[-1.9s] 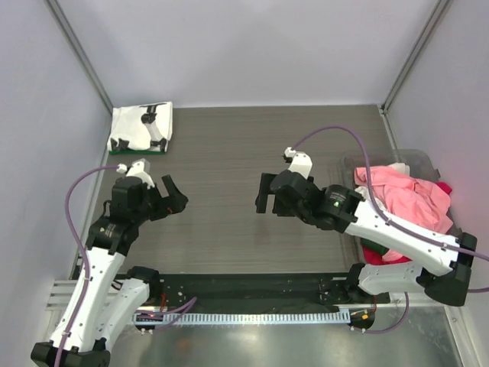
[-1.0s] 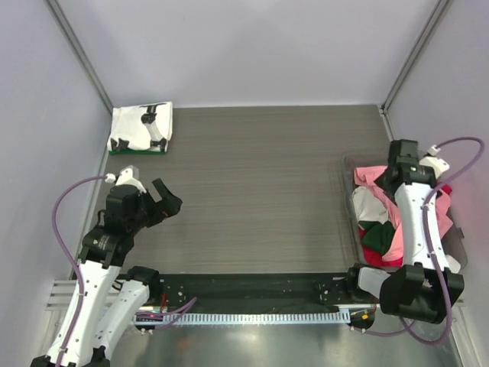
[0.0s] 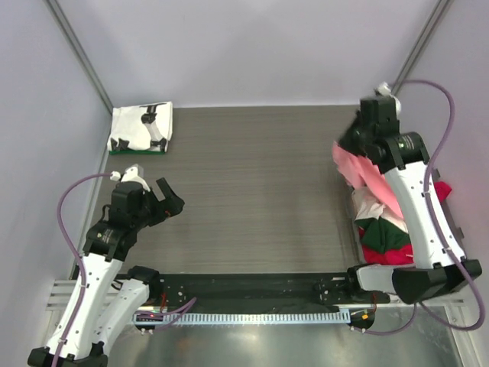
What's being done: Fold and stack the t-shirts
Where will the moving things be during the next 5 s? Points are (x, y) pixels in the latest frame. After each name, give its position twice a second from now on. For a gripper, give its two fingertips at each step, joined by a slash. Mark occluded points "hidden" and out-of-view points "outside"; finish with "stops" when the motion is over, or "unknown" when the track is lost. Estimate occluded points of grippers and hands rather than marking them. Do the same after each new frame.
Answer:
pink t-shirt: (376, 176) (275, 149) (262, 181) stops
robot's right gripper: (341, 141)/(342, 141) (316, 120)/(336, 132) (304, 173)/(327, 185) (225, 190)/(244, 191) (210, 186)/(224, 186) (215, 187)/(225, 186) (217, 186)/(225, 185) (220, 187)/(223, 186) (222, 187)/(225, 186) (224, 185)/(225, 185) (224, 181)/(226, 180)

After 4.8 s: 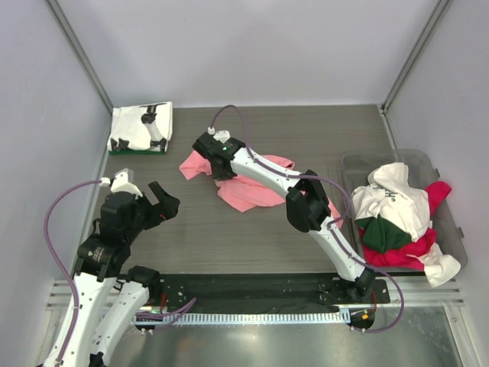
pink t-shirt: (261, 182) (260, 183) (262, 184) (264, 185) (266, 185) (266, 185) (266, 186) (246, 177) (244, 170) (254, 216) (259, 227)
robot's left gripper: (154, 210)/(178, 199) (154, 210)/(178, 199) (156, 210)/(181, 199) (173, 204)/(192, 195) (185, 191)/(197, 185) (189, 184)/(195, 181) (192, 180)/(192, 180) (155, 139)/(155, 139) (91, 131)/(91, 131) (13, 176)/(13, 176) (134, 132)/(134, 132)
robot's right gripper: (223, 179)/(225, 179) (226, 182)/(226, 182) (262, 176)/(262, 176) (330, 178)/(330, 178) (331, 186)/(331, 186) (331, 185)/(331, 185) (332, 185)/(332, 185) (339, 142)/(339, 142) (374, 125)/(374, 125) (476, 178)/(476, 178) (344, 86)/(344, 86)

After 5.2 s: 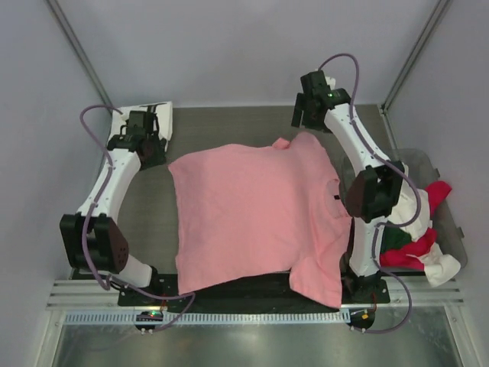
pink t-shirt: (259, 214) (253, 197) (253, 196) (251, 194) (248, 188) stops
robot's left gripper: (148, 166)/(160, 162) (148, 188)/(170, 178) (168, 219)/(185, 208) (168, 217)/(184, 206) (159, 205)/(176, 195) (144, 224)/(159, 208) (150, 242)/(160, 227) (153, 235)/(158, 227) (155, 229)/(155, 229) (153, 222)/(153, 222) (151, 224)/(151, 223)
robot's right gripper: (300, 124)/(325, 128) (307, 162)/(331, 171) (296, 192)/(317, 201) (290, 196)/(311, 204) (284, 185)/(304, 193) (293, 187)/(315, 195) (306, 230)/(328, 242) (304, 240)/(326, 251) (302, 242)/(323, 254) (300, 260)/(312, 265) (302, 259)/(302, 259)

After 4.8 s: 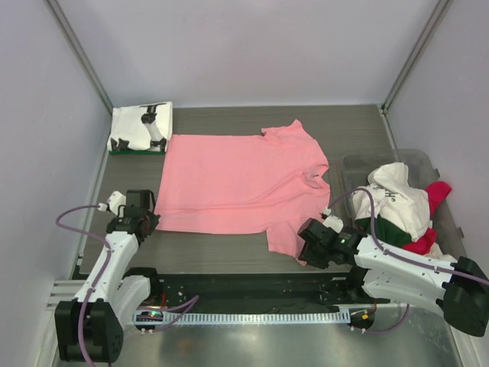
pink t-shirt: (248, 188) (247, 188) (247, 190) (248, 191) (249, 182) (247, 178) stops
robot's left gripper: (151, 223)/(151, 223) (150, 222)/(150, 222) (149, 219)/(150, 219) (151, 224)/(151, 223) (156, 205)/(156, 205) (154, 197)/(154, 197) (155, 191)/(155, 191) (158, 191)/(158, 191) (158, 185)/(159, 185) (149, 192)/(166, 180) (153, 223)/(166, 207)
robot's right gripper: (300, 259)/(308, 262) (305, 256)/(305, 256) (321, 244)/(321, 244) (326, 237)/(326, 237) (313, 186)/(313, 186) (313, 167)/(313, 167) (317, 161)/(317, 161) (316, 162)/(316, 162) (314, 155)/(314, 155) (314, 159)/(334, 164) (319, 209)/(334, 214)

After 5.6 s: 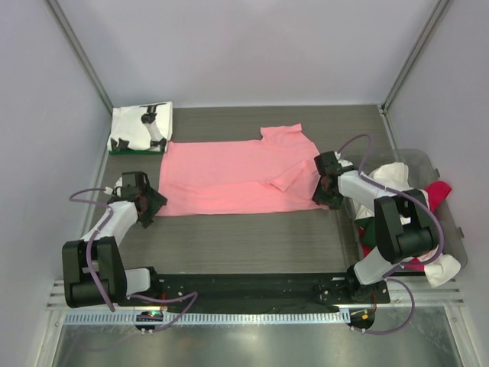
pink t-shirt: (247, 174) (245, 170) (244, 175) (242, 199) stops
robot's left gripper: (152, 219)/(163, 204) (159, 205)/(159, 205) (138, 191)/(138, 191) (141, 224)/(143, 220) (127, 216)/(140, 195) (127, 213)/(144, 195) (128, 214)/(146, 197) (130, 213)/(148, 197) (130, 213)/(148, 197) (134, 205)/(148, 192) (146, 179)/(156, 170)
robot's right gripper: (320, 203)/(331, 207) (324, 202)/(324, 202) (329, 195)/(329, 195) (319, 228)/(325, 231) (306, 201)/(323, 209) (283, 134)/(298, 138) (278, 138)/(289, 140) (280, 137)/(289, 139) (275, 140)/(277, 140) (279, 143)/(279, 143) (284, 147)/(284, 147)

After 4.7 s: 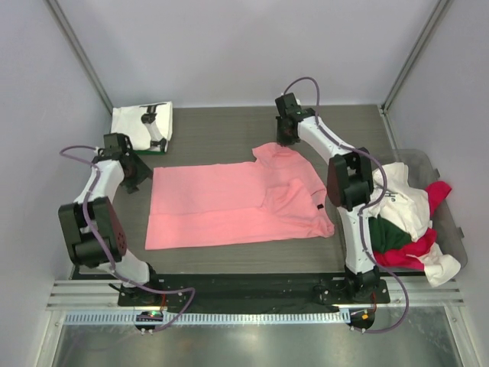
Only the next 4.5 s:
pink t-shirt: (241, 201) (241, 202) (241, 202) (240, 202) (239, 203) (239, 212) (241, 215) (242, 215) (241, 212) (241, 195)
robot's left gripper: (139, 188)/(150, 178) (151, 179)/(161, 171) (153, 172)/(159, 168) (159, 169)/(159, 169) (153, 171)/(154, 171) (148, 183)/(148, 183) (143, 199)/(144, 199) (133, 216)/(143, 201) (171, 214)/(184, 207) (183, 220)/(195, 212)
robot's right gripper: (283, 145)/(283, 145) (285, 154)/(285, 154) (285, 160)/(285, 160) (285, 155)/(285, 155) (297, 164)/(297, 164) (313, 184)/(313, 184) (318, 201)/(324, 204) (311, 202)/(332, 215) (290, 207)/(311, 219) (273, 152)/(291, 162)

